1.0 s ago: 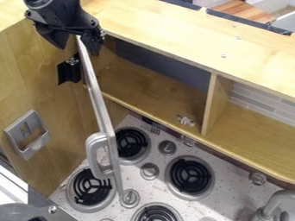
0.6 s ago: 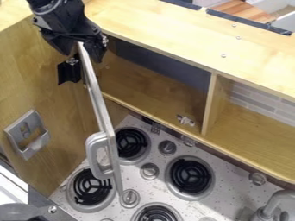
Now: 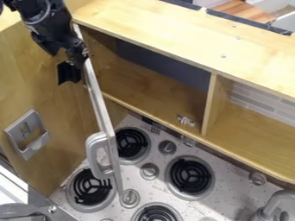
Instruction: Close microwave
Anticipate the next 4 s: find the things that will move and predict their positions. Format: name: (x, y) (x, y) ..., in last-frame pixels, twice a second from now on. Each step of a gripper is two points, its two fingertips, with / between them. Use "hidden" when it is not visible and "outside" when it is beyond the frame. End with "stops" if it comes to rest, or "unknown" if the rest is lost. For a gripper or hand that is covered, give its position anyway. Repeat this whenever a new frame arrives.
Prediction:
silver microwave door: (99, 107) (99, 107) (99, 107) (99, 107) (111, 100) (126, 92) (141, 84) (143, 81) (143, 80)
black robot gripper: (54, 55)/(78, 68) (47, 52)/(71, 69) (46, 60)/(67, 77) (51, 68)/(68, 84) (69, 68)/(88, 82) (84, 67)/(104, 78) (99, 66)/(121, 74) (99, 64)/(122, 69) (100, 51)/(126, 54)

